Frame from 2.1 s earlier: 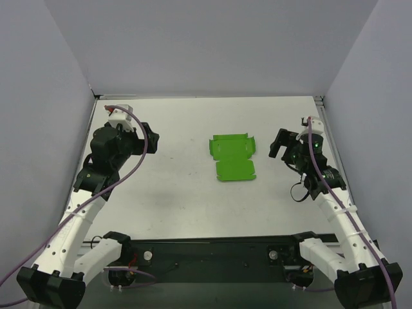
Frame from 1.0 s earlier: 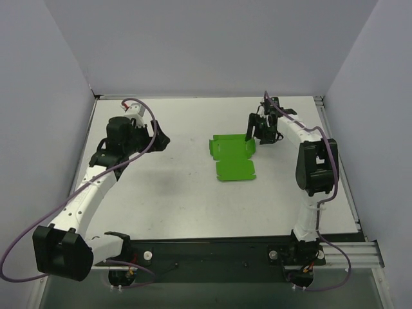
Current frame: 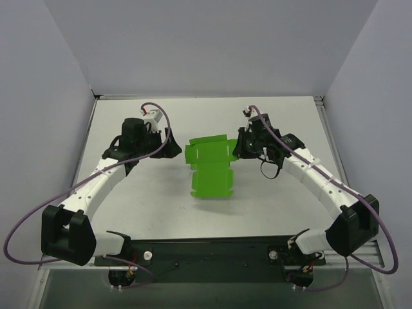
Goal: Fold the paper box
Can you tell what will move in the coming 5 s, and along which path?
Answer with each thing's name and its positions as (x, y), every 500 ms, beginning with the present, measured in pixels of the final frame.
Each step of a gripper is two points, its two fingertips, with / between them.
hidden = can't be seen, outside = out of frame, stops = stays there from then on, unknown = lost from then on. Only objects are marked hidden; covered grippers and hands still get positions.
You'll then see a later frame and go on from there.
green paper box: (211, 165) (209, 164) (207, 165) (208, 172) (204, 182) (200, 184) (200, 185) (203, 183) (218, 179) (223, 184) (223, 185)
robot's left gripper: (165, 149)/(181, 150) (173, 152)/(187, 153) (185, 151)/(185, 151) (191, 160)/(191, 160) (188, 168)/(188, 168) (184, 166)/(184, 166) (186, 168)/(186, 168) (186, 168)/(186, 168) (180, 168)/(197, 178) (172, 183)/(188, 188) (186, 170)/(197, 178)
robot's right gripper: (234, 153)/(236, 153) (232, 152)/(234, 152) (230, 153)/(232, 153) (232, 154)/(247, 159) (219, 152)/(225, 166) (214, 153)/(218, 169) (208, 156)/(210, 167) (208, 159)/(209, 162) (210, 161)/(211, 163) (212, 168)/(213, 170) (211, 169)/(212, 171)

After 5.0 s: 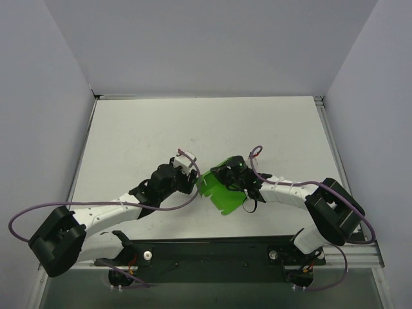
green paper box: (223, 185) (224, 185) (224, 185) (226, 183) (227, 180) (228, 182) (227, 184) (226, 189) (224, 189) (224, 192) (225, 194)
robot's left gripper: (185, 170)/(197, 178) (193, 171)/(201, 179) (197, 171)/(204, 177) (205, 170)/(207, 172) (205, 169)/(207, 171) (198, 163)/(214, 175) (198, 181)/(206, 185) (201, 177)/(201, 177) (198, 184)/(198, 184) (200, 188)/(200, 188) (200, 189)/(200, 189)
robot's right gripper: (212, 169)/(212, 171) (210, 169)/(211, 171) (209, 170)/(210, 171) (211, 167)/(212, 169) (211, 166)/(212, 168) (213, 168)/(213, 170) (213, 168)/(214, 170) (215, 166)/(222, 177) (212, 192)/(224, 189) (197, 200)/(206, 194) (198, 202)/(205, 196)

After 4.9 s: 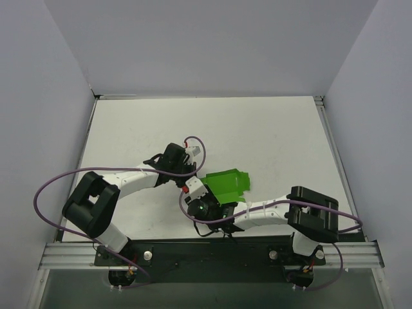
robot's right gripper: (197, 202)/(205, 196) (201, 201)/(205, 197) (209, 193)/(211, 192) (212, 193)/(214, 192) (216, 193)/(219, 193) (222, 195)/(232, 194) (222, 181)/(236, 187) (223, 178)/(231, 188) (223, 175)/(229, 184) (224, 173)/(228, 181) (223, 175)/(224, 177)

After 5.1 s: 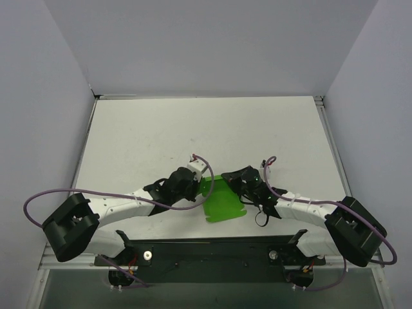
green paper box: (223, 197) (225, 196) (226, 196) (228, 196) (230, 196) (232, 196) (232, 196) (231, 196) (230, 195) (229, 195) (229, 199)
robot's left gripper: (198, 187)/(199, 188) (187, 179)/(200, 188) (180, 183)/(193, 188) (195, 183)/(202, 188) (203, 186)/(208, 190) (206, 187)/(211, 191) (207, 191)/(212, 194) (208, 188)/(213, 192) stops

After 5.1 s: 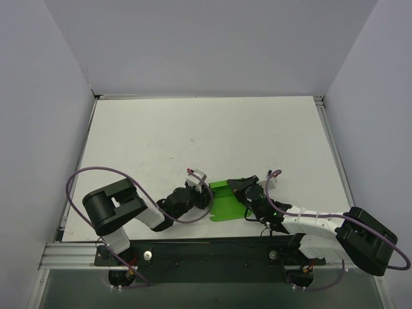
green paper box: (229, 200) (227, 200) (226, 199) (224, 198) (224, 198) (222, 196) (219, 193) (218, 191) (217, 192) stops
robot's left gripper: (209, 188)/(214, 191) (208, 187)/(212, 189) (208, 185)/(210, 186) (209, 182)/(210, 182) (208, 181)/(209, 181) (202, 179)/(203, 179) (198, 179)/(199, 179) (198, 179)/(199, 179) (197, 179)/(198, 180) (192, 183)/(197, 185) (187, 182)/(204, 187)
robot's right gripper: (228, 181)/(229, 182) (228, 182)/(229, 183) (228, 182)/(229, 184) (229, 182)/(230, 184) (228, 183)/(229, 184) (227, 185)/(234, 192) (235, 175)/(244, 182) (228, 175)/(235, 180) (229, 175)/(237, 180) stops

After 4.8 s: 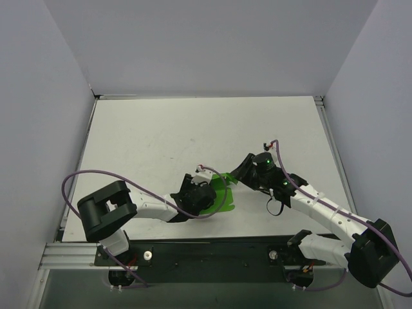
robot's left gripper: (188, 184)/(200, 188) (183, 182)/(201, 188) (185, 183)/(200, 189) (190, 183)/(201, 188) (193, 183)/(202, 187) (194, 183)/(202, 187) (194, 183)/(201, 187) (195, 182)/(200, 184) (198, 182)/(200, 183) (202, 180)/(203, 181) (202, 183)/(203, 183)
robot's right gripper: (232, 174)/(240, 178) (231, 175)/(239, 180) (228, 175)/(236, 180) (224, 172)/(232, 177) (220, 171)/(227, 176) (221, 170)/(223, 172) (221, 169)/(222, 171) (223, 175)/(231, 182) (224, 181)/(236, 187) (227, 193)/(241, 195) (231, 197)/(240, 197)

